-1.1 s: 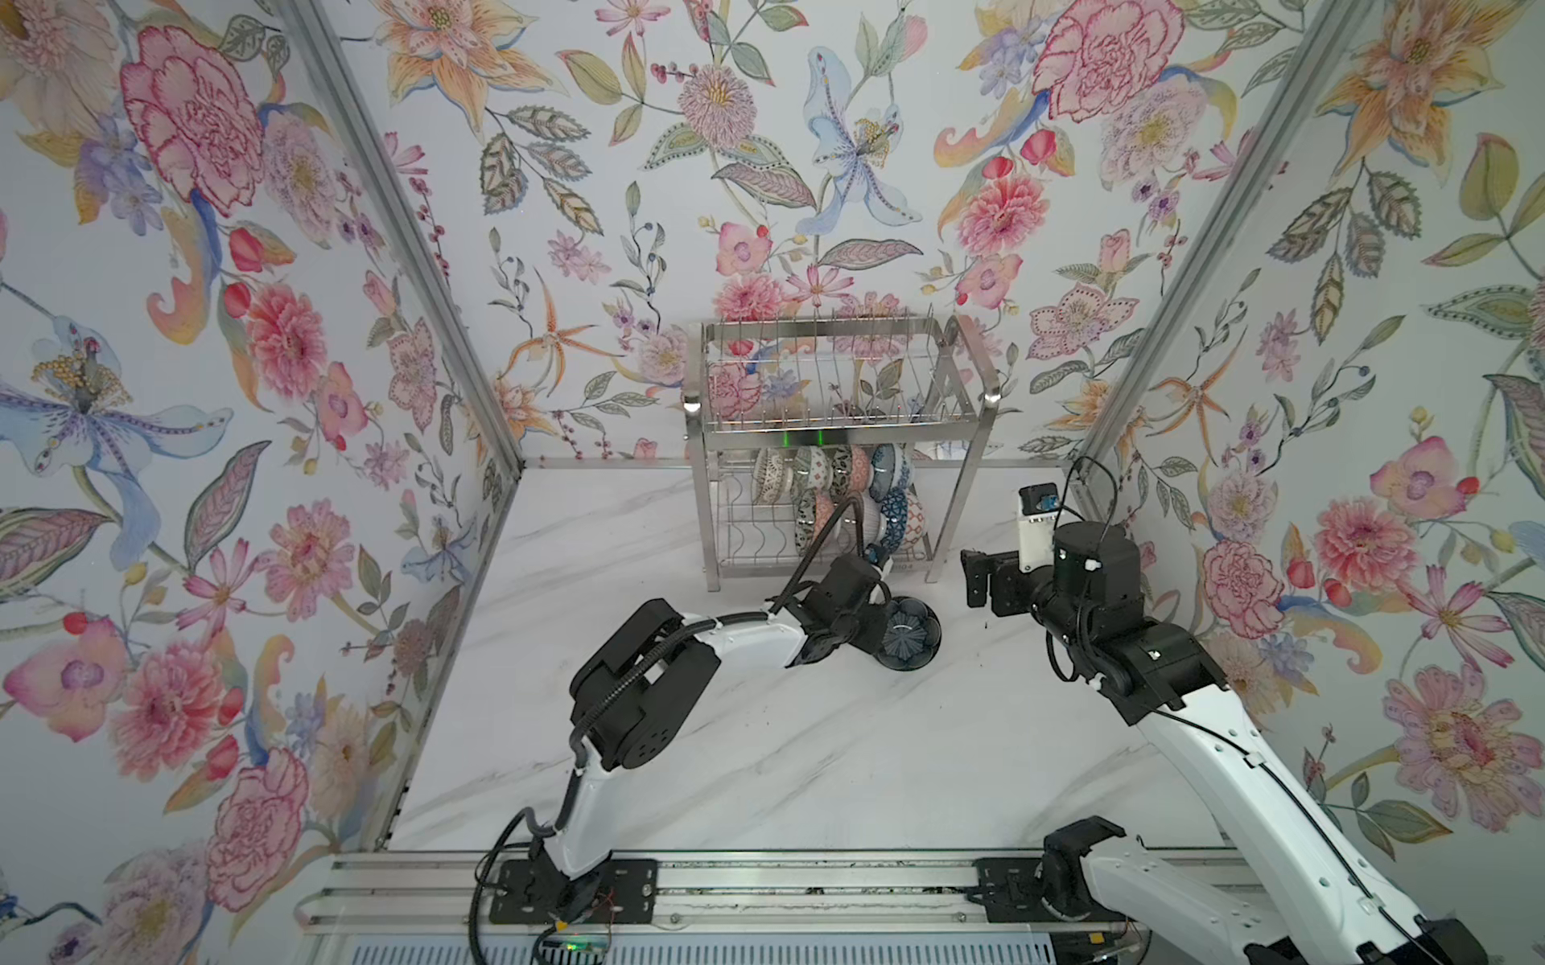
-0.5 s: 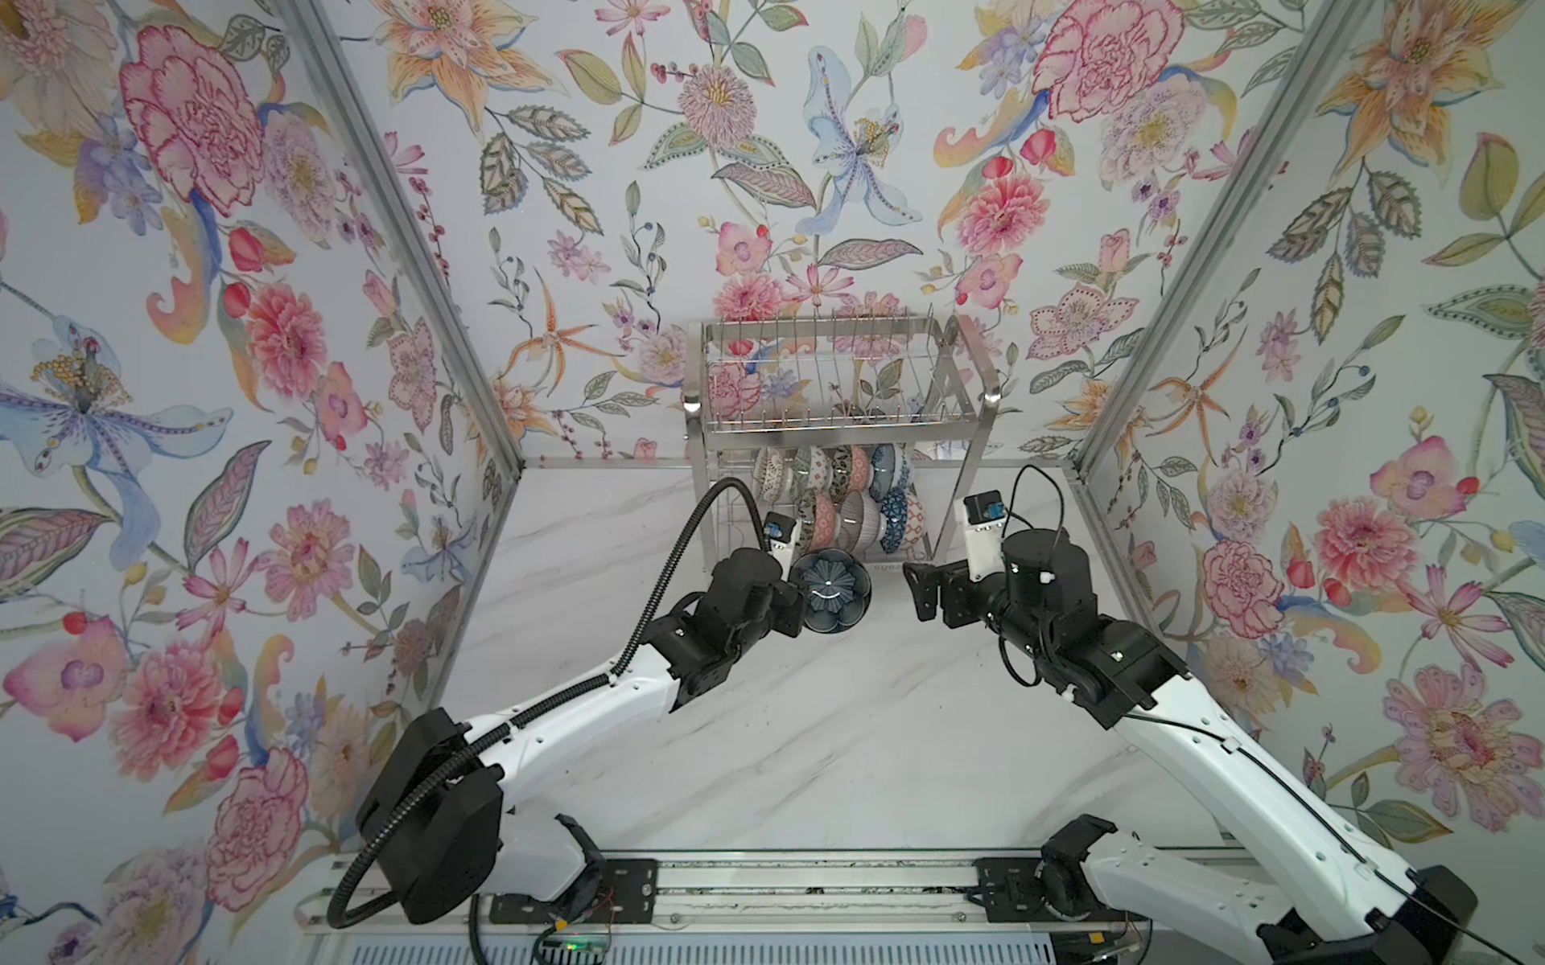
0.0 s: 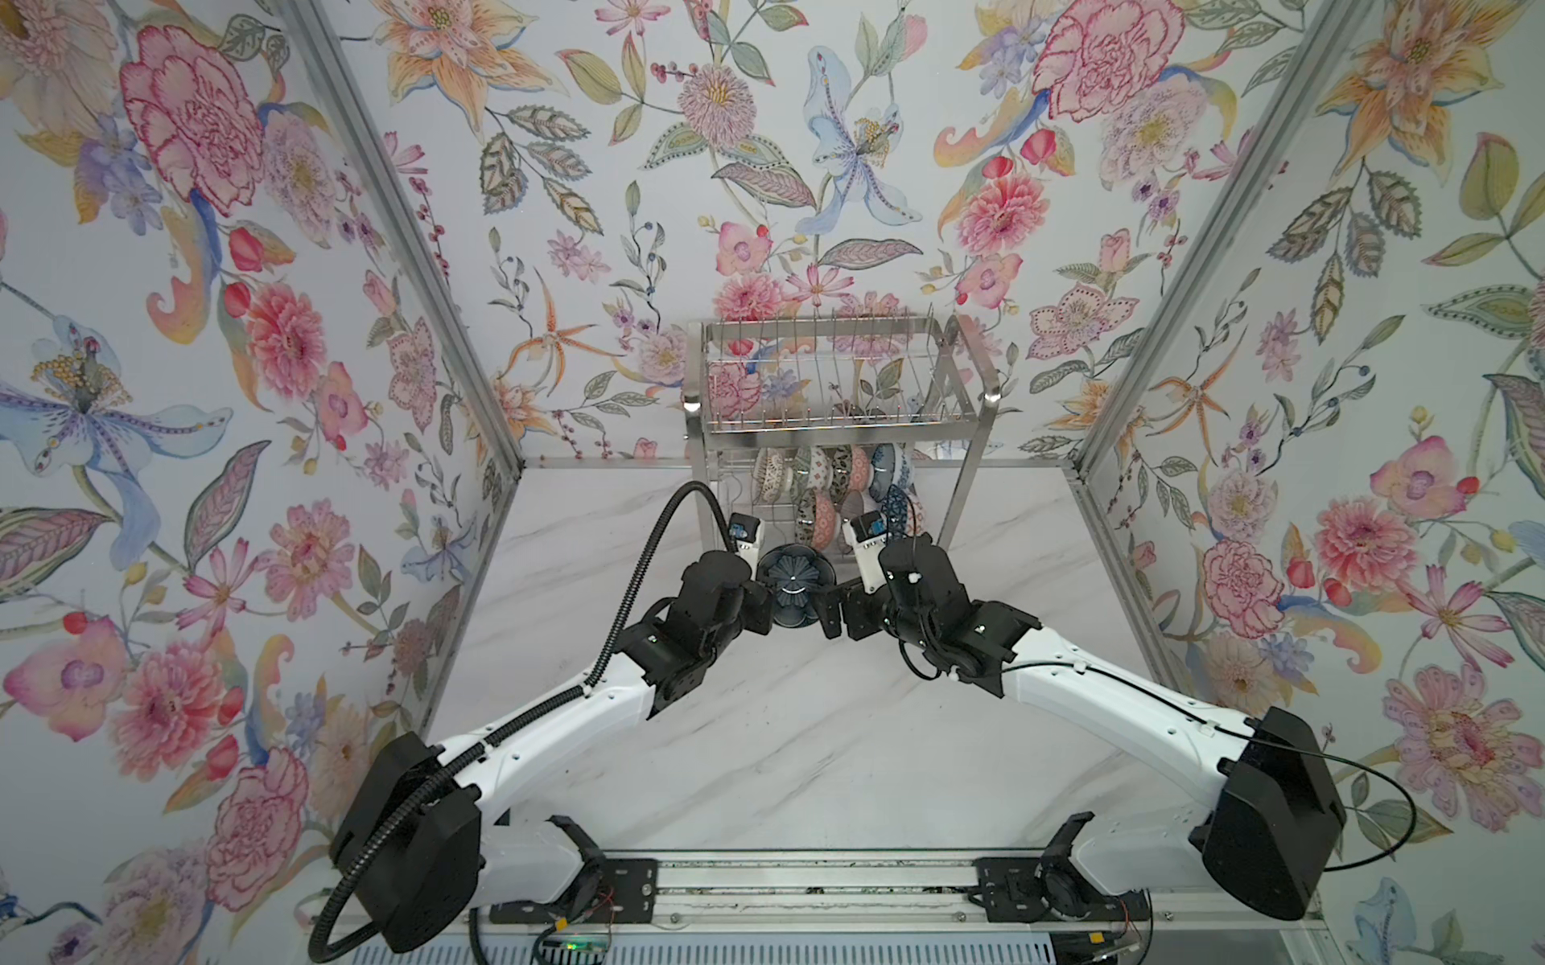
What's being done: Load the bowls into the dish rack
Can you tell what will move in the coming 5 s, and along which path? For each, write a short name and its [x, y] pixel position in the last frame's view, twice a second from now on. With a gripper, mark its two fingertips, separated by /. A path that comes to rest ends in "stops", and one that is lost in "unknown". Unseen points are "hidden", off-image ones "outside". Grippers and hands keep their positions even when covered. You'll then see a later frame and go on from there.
dark blue patterned bowl: [794, 584] [787, 586] [783, 584] [779, 560] [777, 542] [777, 534] [777, 525] [772, 522] stops
robot's left gripper: [759, 569]/[764, 570] [757, 570]/[761, 571] [751, 569]/[755, 570] [705, 556]/[768, 573] [622, 552]/[690, 565] [607, 553]/[674, 569] [612, 561]/[677, 577] [612, 560]/[677, 576] [612, 561]/[676, 577] [610, 560]/[675, 576] [587, 553]/[657, 562]
robot's right gripper: [810, 595]/[866, 574] [799, 575]/[820, 570] [801, 572]/[807, 570] [803, 557]/[809, 556] [794, 515]/[801, 512] [792, 509]/[798, 506] [787, 498]/[792, 495] [784, 492]/[788, 488] [771, 506]/[787, 492] [763, 504]/[807, 467] [879, 548]/[943, 520]

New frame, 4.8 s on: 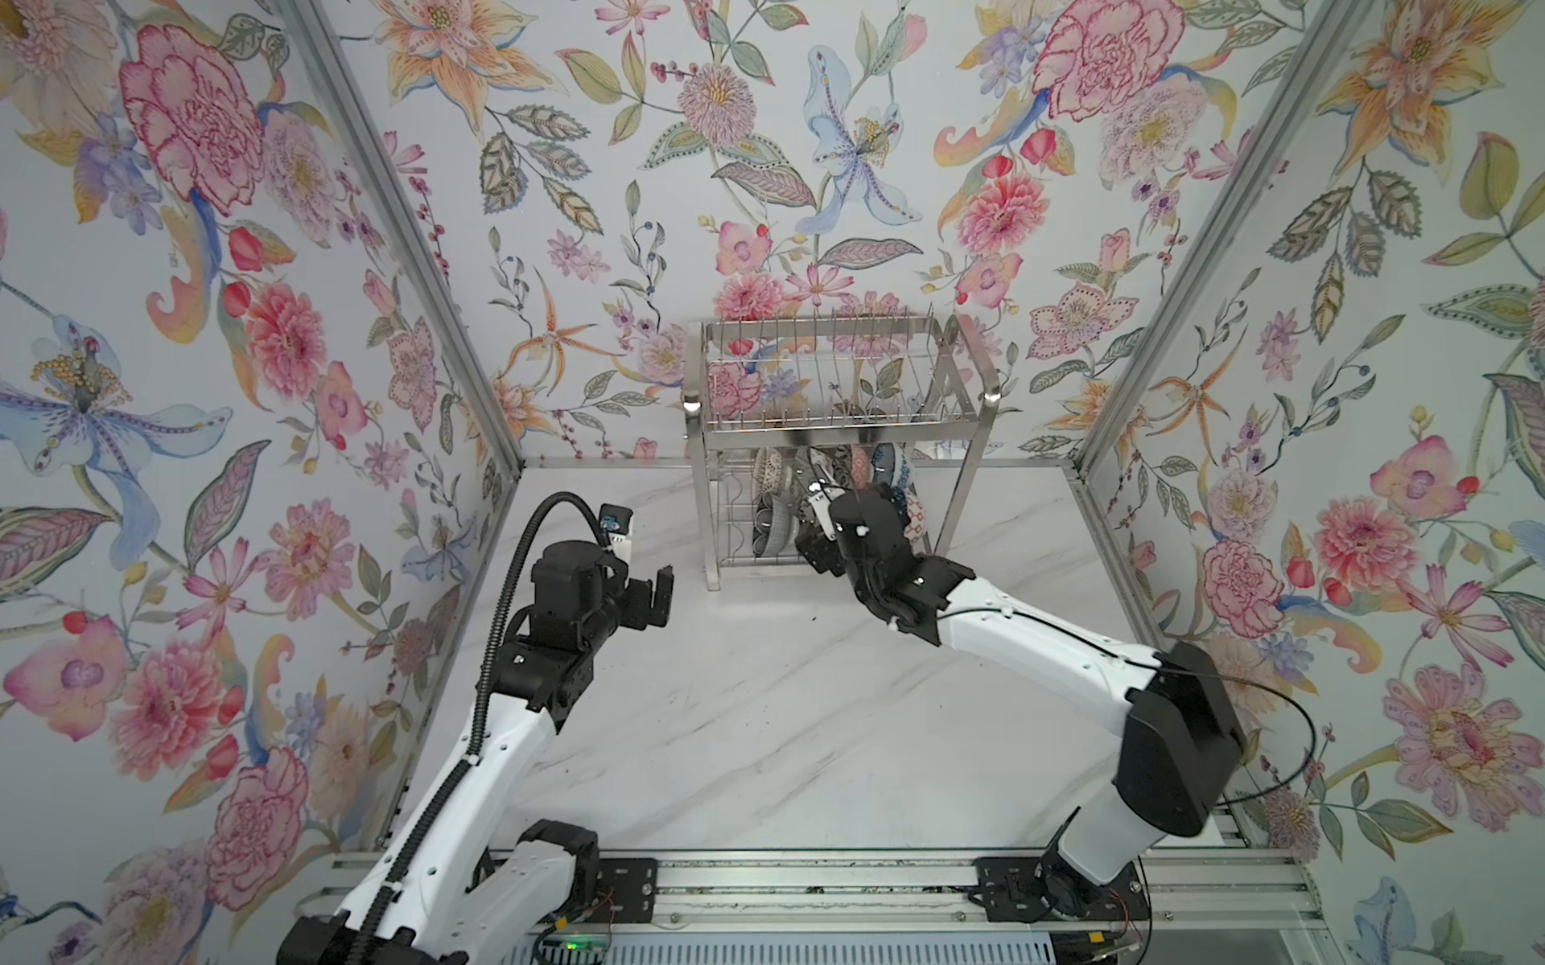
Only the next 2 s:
robot's left gripper: [601, 557]/[669, 571] [575, 601]/[641, 602] [542, 602]/[606, 595] [547, 578]/[610, 574] [560, 592]/[623, 591]
robot's right gripper: [813, 524]/[868, 488] [980, 595]/[1048, 592] [988, 597]/[1052, 600] stops

